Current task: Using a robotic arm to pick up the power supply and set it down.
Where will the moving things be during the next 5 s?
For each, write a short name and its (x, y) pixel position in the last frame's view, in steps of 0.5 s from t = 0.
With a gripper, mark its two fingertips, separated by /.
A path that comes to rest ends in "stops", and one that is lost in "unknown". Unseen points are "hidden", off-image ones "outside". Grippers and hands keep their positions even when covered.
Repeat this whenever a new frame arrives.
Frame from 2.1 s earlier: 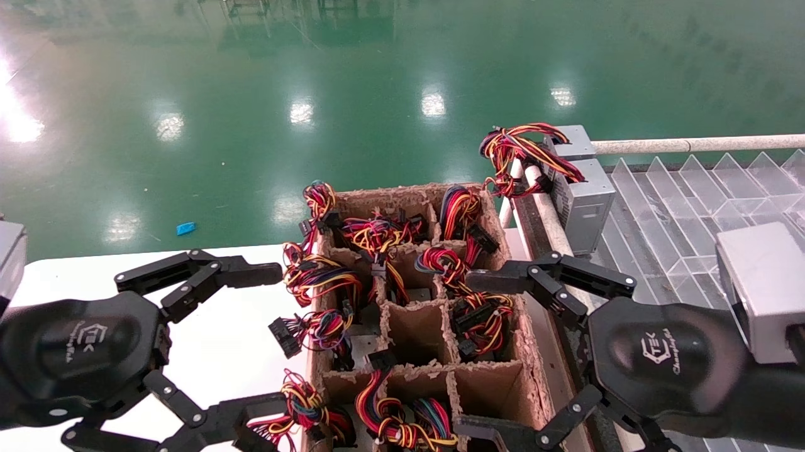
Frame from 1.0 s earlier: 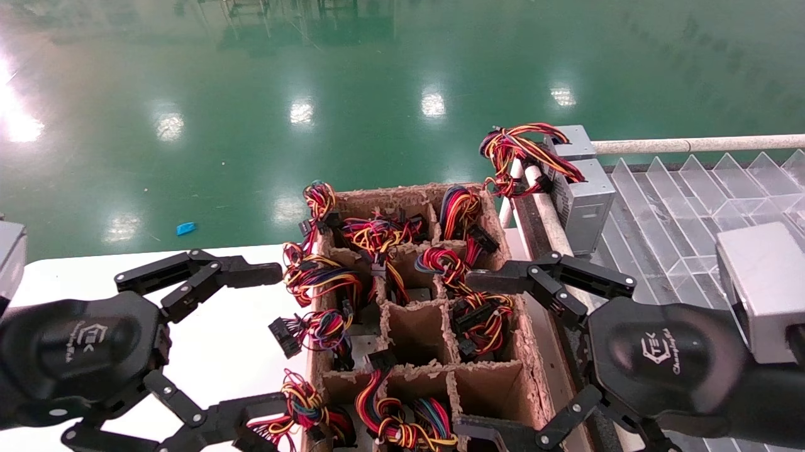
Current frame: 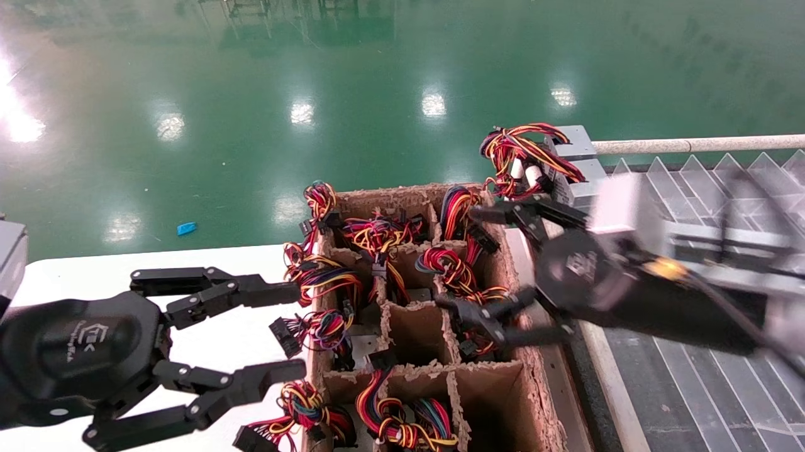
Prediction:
gray power supply with colored cables: (462, 300) (462, 300) (462, 300) (462, 300) (462, 300) (462, 290) (462, 242) (482, 199) (517, 172) (585, 203) (662, 246)
robot's left gripper: (298, 377)/(295, 293) (306, 347)/(304, 316) (307, 334)/(306, 327) stops
robot's right gripper: (455, 304)/(477, 237) (442, 271)/(466, 219) (438, 269)/(458, 225) (437, 268)/(449, 241) (445, 266)/(449, 256) (439, 233)/(441, 230) (436, 143)/(437, 139) (485, 25)/(487, 19) (550, 36)/(552, 29) (651, 83)/(654, 76) (703, 116)/(706, 111)

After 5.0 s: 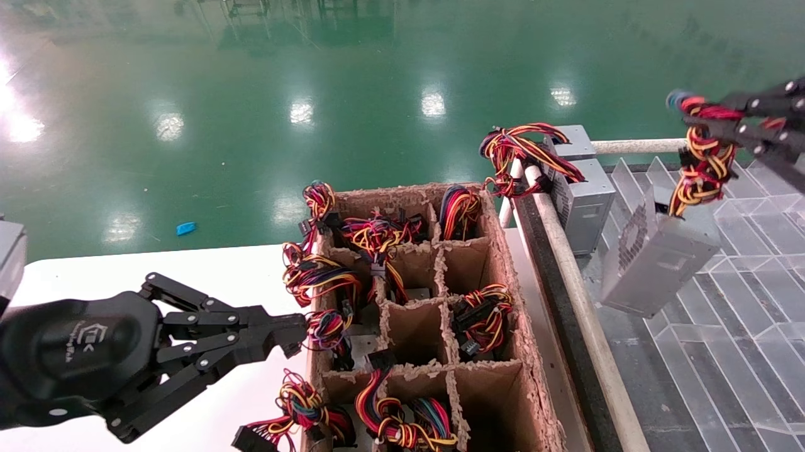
gray power supply with colored cables: (662, 246) (643, 229) (627, 230) (606, 232) (602, 237) stops
robot's left gripper: (307, 334)/(307, 328) (307, 334)/(307, 328) (307, 334)/(307, 328) (307, 334)/(307, 328) (307, 334)/(307, 328) (307, 334)/(307, 328) (307, 334)/(307, 328) (307, 334)/(307, 328) (307, 338)/(306, 324) (303, 361)/(301, 305) (292, 388)/(290, 285)
robot's right gripper: (703, 116)/(706, 111) (692, 128)/(694, 123) (669, 131)/(671, 127) (610, 138)/(612, 134) (596, 147)/(598, 144) (600, 142)/(607, 130) (590, 140)/(614, 106) (547, 201)/(577, 145) (511, 262)/(537, 194) (487, 330)/(504, 246) (480, 409)/(486, 297)

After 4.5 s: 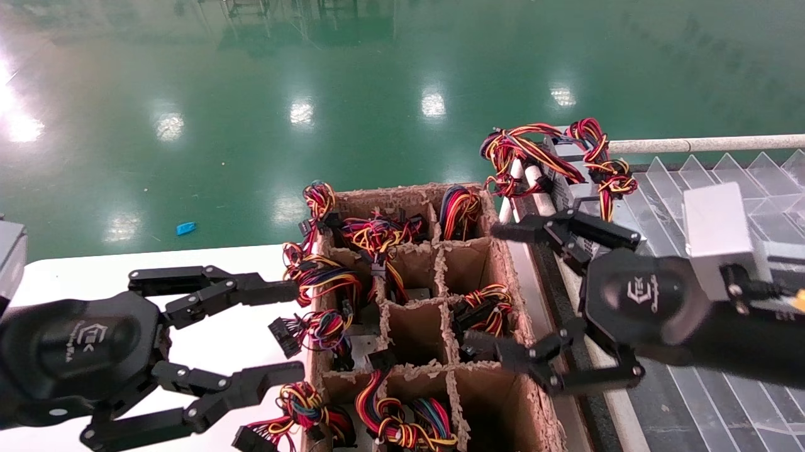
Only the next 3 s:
robot's left gripper: (303, 361)/(301, 305) (292, 388)/(290, 285) (284, 402)/(282, 277) stops
robot's right gripper: (487, 330)/(504, 246) (480, 409)/(486, 297) (481, 420)/(484, 304) (481, 414)/(485, 301) stops

